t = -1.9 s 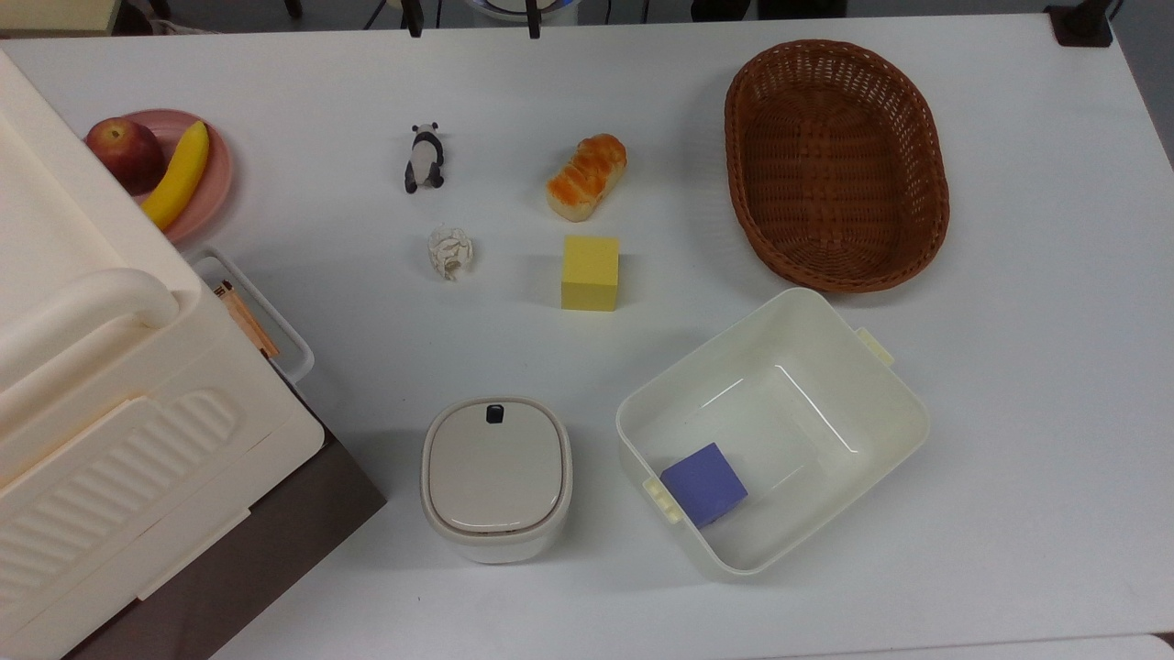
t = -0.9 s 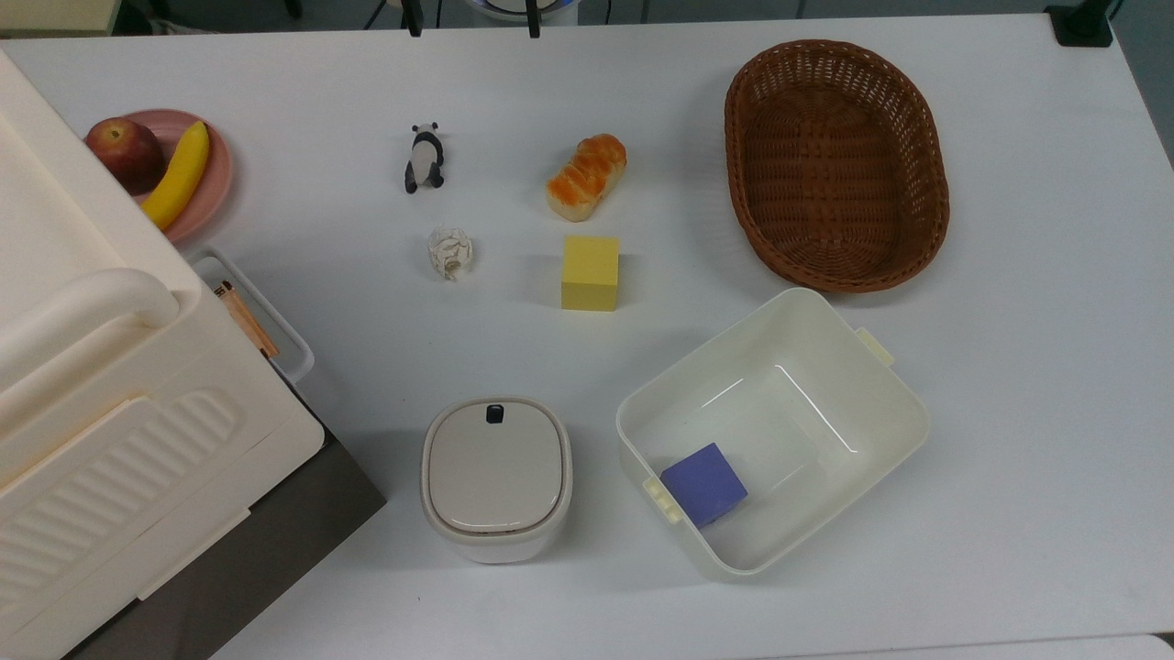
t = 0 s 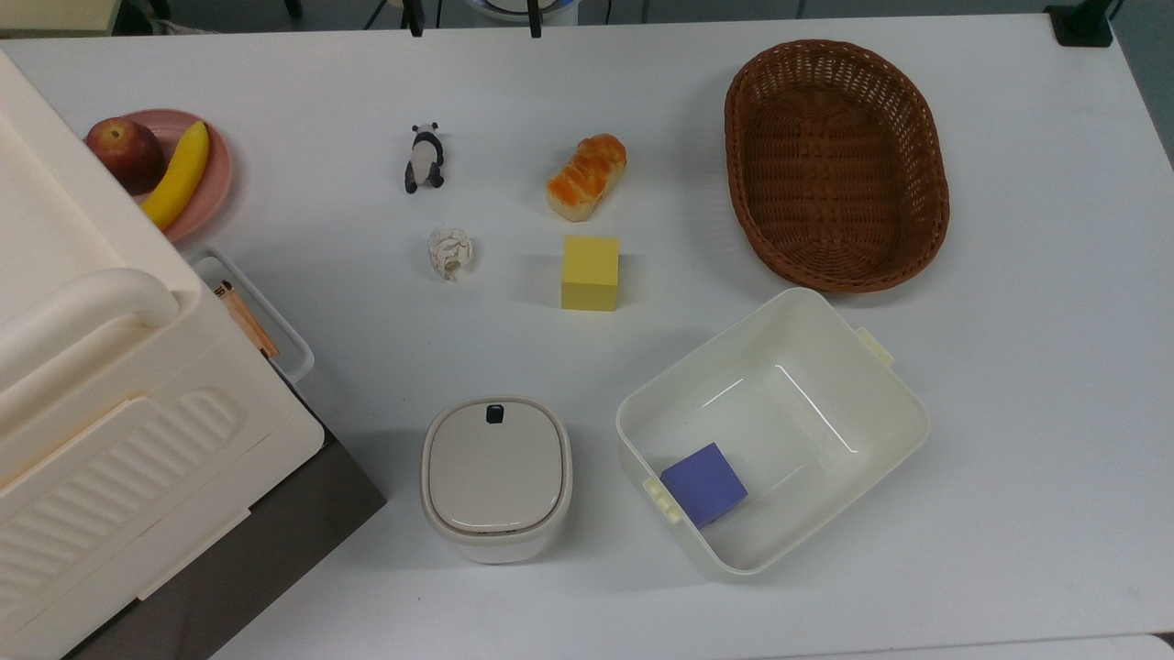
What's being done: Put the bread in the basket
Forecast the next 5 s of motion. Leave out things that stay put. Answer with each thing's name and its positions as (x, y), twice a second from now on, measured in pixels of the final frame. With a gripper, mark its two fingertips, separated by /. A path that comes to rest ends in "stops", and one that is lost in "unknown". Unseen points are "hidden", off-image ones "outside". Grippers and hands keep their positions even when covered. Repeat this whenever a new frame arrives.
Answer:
black two-finger gripper: (418, 37)/(536, 37) (426, 31)/(544, 31) (450, 26)/(566, 26) (479, 21)/(585, 25) (524, 24)/(614, 40) (554, 72)/(632, 97) (581, 115)/(651, 149) (580, 139)/(645, 176) (570, 144)/(635, 183) (567, 151)/(626, 185) (584, 155)/(625, 179)

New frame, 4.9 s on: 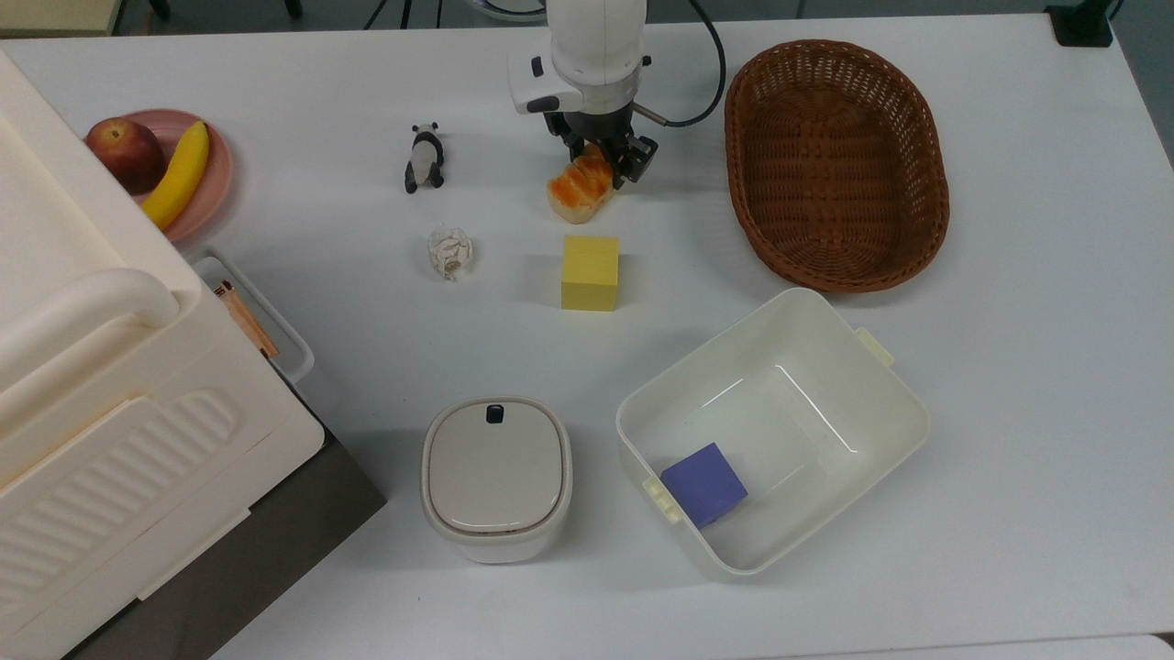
golden bread roll: (587, 178) (615, 165) (665, 146) (773, 115) (828, 126) (864, 137) stops
black two-finger gripper: (574, 158)/(618, 185) (609, 146)/(641, 164) (663, 127)/(687, 137) (772, 92)/(798, 98) (809, 100)/(849, 107) (799, 106)/(884, 112) (729, 87)/(827, 94) (525, 31)/(633, 39) outside outside outside

